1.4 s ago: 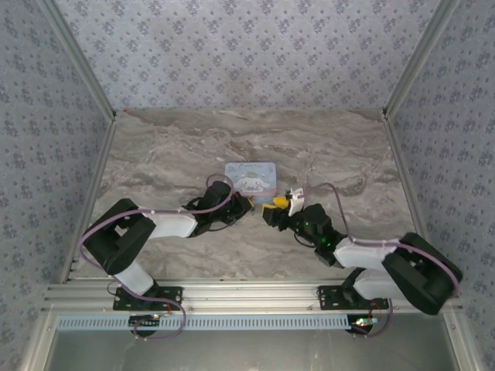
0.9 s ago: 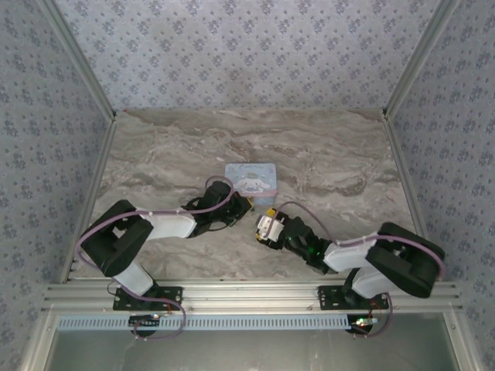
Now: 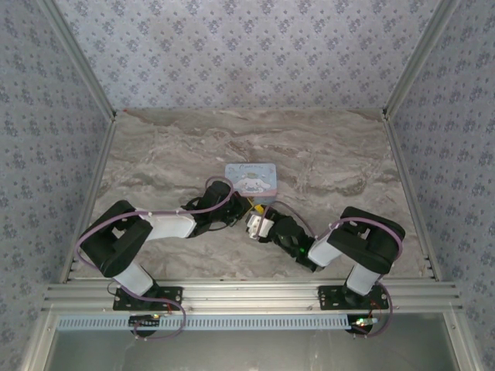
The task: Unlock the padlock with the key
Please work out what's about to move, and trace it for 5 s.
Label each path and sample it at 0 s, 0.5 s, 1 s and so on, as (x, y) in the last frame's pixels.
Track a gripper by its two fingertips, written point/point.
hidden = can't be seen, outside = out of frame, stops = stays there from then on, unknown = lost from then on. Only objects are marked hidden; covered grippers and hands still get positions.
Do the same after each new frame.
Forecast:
small blue padlock: (251, 206) (251, 206) (251, 206) (253, 205) (255, 204) (257, 202) (260, 202) (264, 202) stops
small metal key: (252, 213) hidden hidden hidden hidden (258, 209) (260, 209) stops
robot's left gripper: (251, 206)/(251, 206) (251, 206)/(251, 206) (251, 206)/(251, 206) (253, 203)/(253, 203) (254, 202)/(255, 202) (254, 205)/(258, 200) (232, 203)/(241, 193) (209, 200)/(220, 187) (218, 186)/(231, 174) (227, 187)/(241, 177) (231, 189)/(244, 179)
robot's right gripper: (251, 217)/(256, 207) (252, 214)/(255, 209) (254, 213)/(256, 210) (255, 210)/(256, 209) (257, 209)/(258, 208) (259, 208)/(259, 207) (265, 210)/(265, 210) (270, 209)/(275, 210) (276, 193)/(287, 193) (267, 201)/(277, 201) (261, 197)/(269, 199)

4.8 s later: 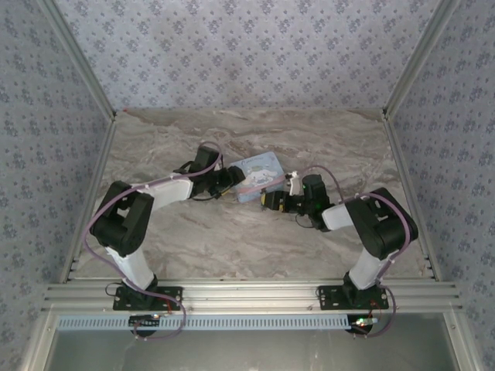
small blue padlock: (265, 202) (265, 203) (265, 202) (266, 202) (269, 201) (273, 193) (284, 187) (289, 204) (292, 226) (293, 240) (293, 240)
small metal key: (263, 209) (261, 208) (262, 207) (264, 208) (266, 207) (271, 198) (281, 193) (287, 211) (291, 234) (294, 248) (294, 248)
robot's left gripper: (230, 189)/(243, 179) (232, 188)/(245, 179) (233, 188)/(245, 179) (233, 188)/(246, 179) (233, 188)/(246, 179) (232, 191)/(245, 182) (220, 190)/(236, 179) (194, 190)/(214, 179) (183, 201)/(204, 190) (171, 200)/(193, 188) (131, 186)/(159, 177)
robot's right gripper: (262, 198)/(271, 200) (259, 195)/(265, 196) (262, 194)/(266, 195) (266, 196)/(267, 196) (271, 195)/(272, 195) (277, 187)/(277, 188) (288, 181)/(289, 181) (292, 208)/(292, 208) (294, 234)/(295, 234) (297, 215)/(308, 216) (335, 182)/(358, 189)

